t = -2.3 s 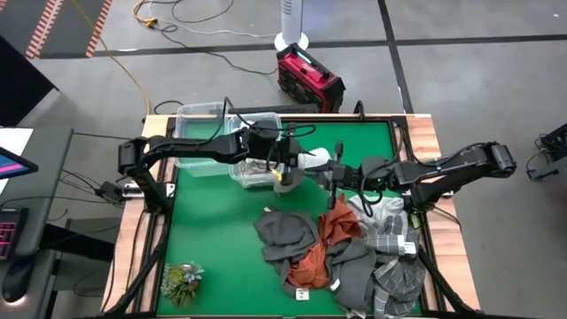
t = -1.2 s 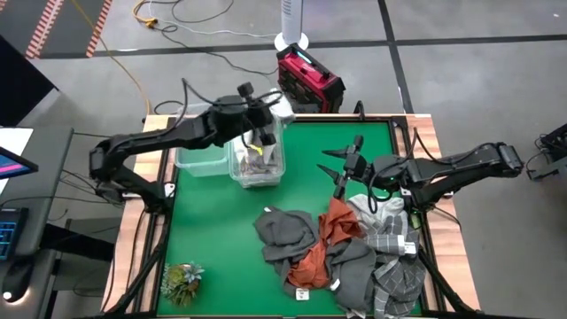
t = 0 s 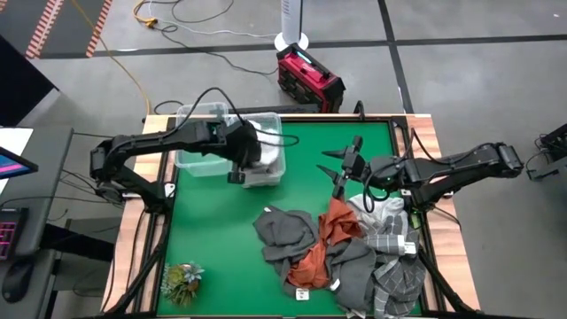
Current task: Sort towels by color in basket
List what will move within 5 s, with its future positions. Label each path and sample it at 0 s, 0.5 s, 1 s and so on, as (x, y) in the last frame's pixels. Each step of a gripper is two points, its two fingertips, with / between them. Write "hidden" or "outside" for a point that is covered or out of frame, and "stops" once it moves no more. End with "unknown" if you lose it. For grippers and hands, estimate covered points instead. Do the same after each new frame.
white towel: (265, 148) (268, 131) (263, 133) (266, 137) (266, 138) (266, 137) (266, 135) (265, 134) (264, 128) (262, 122) (261, 119)
clear plastic bin: (257, 150) (257, 150) (257, 150) (259, 154) (260, 156) (260, 156) (260, 156) (259, 155) (258, 148) (258, 139) (258, 135)
gray patterned towel: (257, 161) (257, 161) (257, 161) (260, 166) (260, 167) (260, 167) (260, 167) (260, 166) (259, 159) (259, 150) (259, 146)
robot's left gripper: (254, 159)/(254, 160) (260, 141)/(260, 141) (262, 142)/(262, 143) (266, 147)/(267, 152) (265, 136)/(266, 145) (264, 147)/(265, 157) (265, 175)/(263, 185) (270, 177)/(268, 187) (262, 173)/(261, 179) (260, 164)/(260, 169) (259, 150)/(259, 159)

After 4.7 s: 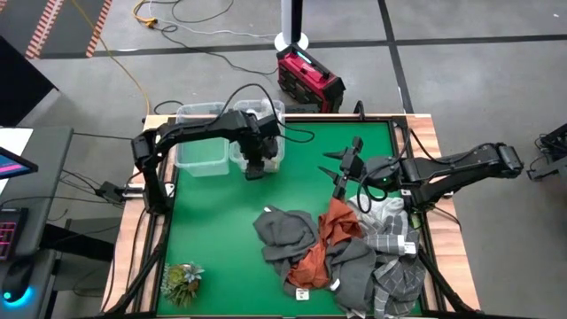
dark gray towel: (286, 243) (286, 243) (286, 243) (286, 243) (287, 244) (287, 242) (274, 209) (241, 158) (206, 124) (163, 106) (111, 89)
orange towel: (309, 265) (309, 265) (309, 265) (309, 265) (309, 265) (309, 265) (305, 256) (295, 236) (290, 226) stops
robot's left gripper: (260, 165)/(260, 171) (264, 148)/(264, 158) (277, 197)/(273, 207) (280, 222)/(275, 231) (281, 225)/(275, 234) (281, 229)/(280, 230) (265, 170)/(265, 170) (210, 110)/(210, 110) (159, 68)/(159, 68) (61, 36)/(61, 37) (55, 33)/(56, 33)
robot's right gripper: (318, 168)/(323, 155) (320, 171)/(325, 159) (323, 199)/(324, 186) (323, 195)/(324, 182) (322, 183)/(324, 171) stops

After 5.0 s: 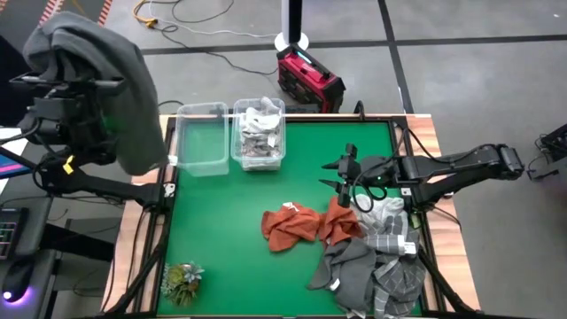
dark gray towel: (111, 89) (157, 82) (154, 73) (167, 71) (183, 77) (175, 83) (178, 94) (185, 106) (191, 125) (196, 143) (198, 143)
robot's left gripper: (55, 33)/(56, 33) (74, 7)/(75, 7) outside outside outside outside (127, 22)/(128, 23) (147, 44)/(147, 44) (167, 92)/(167, 92) (181, 131)/(181, 131) (196, 132)/(196, 132)

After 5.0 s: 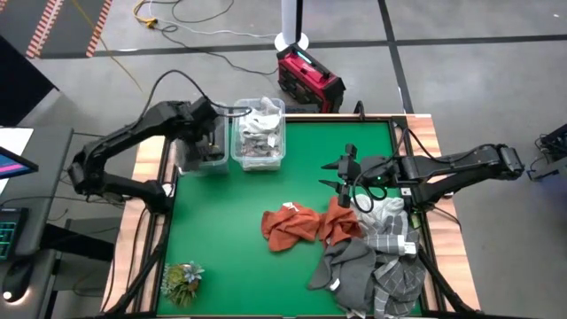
orange towel: (290, 226) (290, 226) (290, 226) (290, 226) (290, 226) (290, 226) (290, 226) (290, 226) (290, 226) (291, 229) (274, 210)
robot's left gripper: (196, 132)/(196, 132) (208, 108)/(209, 108) (212, 127)/(212, 127) (212, 137)/(212, 138) (213, 156)/(213, 156) (209, 144)/(210, 153) (203, 125)/(205, 134) (223, 128)/(224, 139) (265, 175)/(262, 186) (281, 215)/(278, 226) (285, 225)/(285, 226)

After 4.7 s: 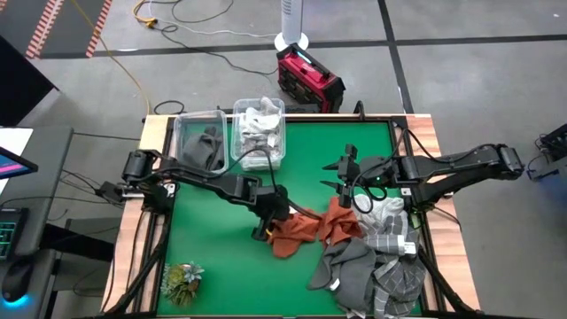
orange towel: (291, 230) (262, 197) (233, 163) (204, 129) (208, 141) (205, 147) stops
robot's left gripper: (284, 219)/(280, 229) (287, 220)/(287, 220) (233, 131)/(233, 131) (198, 123)/(198, 123) (200, 134)/(200, 134) (202, 157)/(203, 158) (205, 140)/(209, 150) (215, 134)/(219, 144) (215, 145)/(219, 153) (220, 134)/(223, 143) (245, 175)/(244, 186)
robot's right gripper: (320, 182)/(322, 169) (320, 182)/(322, 169) (320, 182)/(321, 169) (319, 182)/(321, 168) (319, 182)/(321, 168) (319, 182)/(321, 168) (319, 182)/(321, 168) (319, 183)/(321, 169) (319, 182)/(321, 169) (320, 183)/(322, 170) (324, 214)/(325, 201)

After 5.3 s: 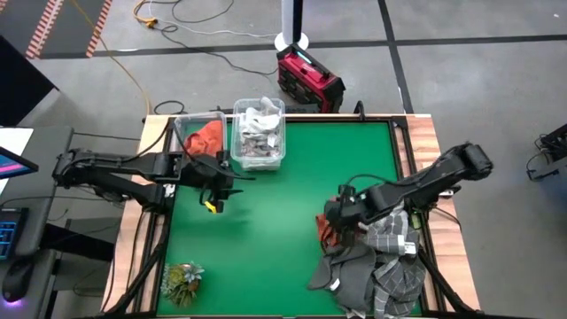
orange towel: (203, 145) (203, 145) (203, 145) (203, 145) (203, 145) (203, 145) (203, 146) (202, 150) (202, 152) (204, 155) (206, 158)
orange towel: (339, 222) (329, 205) (315, 175) (294, 172) (288, 178) (285, 178) (267, 165) (211, 135) (207, 147) (208, 152) (209, 156)
robot's left gripper: (245, 179)/(243, 190) (242, 183)/(240, 193) (249, 178)/(249, 189) (268, 166)/(269, 180) (286, 166)/(287, 186) (293, 172)/(293, 186) (268, 156)/(268, 158) (202, 124)/(203, 126) (204, 142)/(204, 143) (215, 160)/(216, 162) (209, 150)/(211, 161)
robot's right gripper: (332, 226)/(333, 214) (336, 219)/(336, 219) (318, 175)/(318, 175) (301, 169)/(301, 169) (283, 176)/(283, 175) (280, 184)/(280, 182) (293, 187)/(295, 170) (300, 188)/(303, 172) (300, 189)/(303, 174) (302, 194)/(304, 179) (302, 195)/(304, 179)

